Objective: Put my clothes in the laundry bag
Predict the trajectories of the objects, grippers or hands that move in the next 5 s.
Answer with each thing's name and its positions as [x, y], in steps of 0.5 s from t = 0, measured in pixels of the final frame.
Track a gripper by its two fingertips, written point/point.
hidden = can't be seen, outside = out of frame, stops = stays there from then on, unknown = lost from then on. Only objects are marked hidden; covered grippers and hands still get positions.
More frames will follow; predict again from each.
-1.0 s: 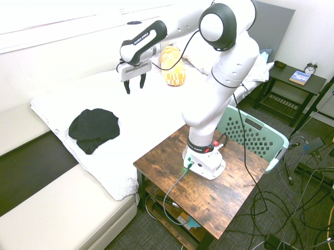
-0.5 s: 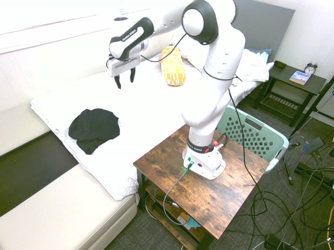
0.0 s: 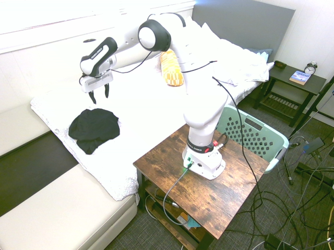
black garment: [94, 129] [94, 129] [94, 130] [94, 130] [94, 130] [94, 130] [94, 124] [110, 97] [172, 99] [234, 100] [267, 109]
robot gripper: [95, 104]/[107, 98] [91, 122]/[102, 115] [92, 128]/[103, 120] [91, 130]/[102, 122] [93, 127]/[100, 123] [95, 124]/[97, 123] [90, 106]/[93, 105] [106, 63]/[109, 62] [169, 65]/[171, 64] [231, 68]/[234, 66] [262, 82]/[265, 79]

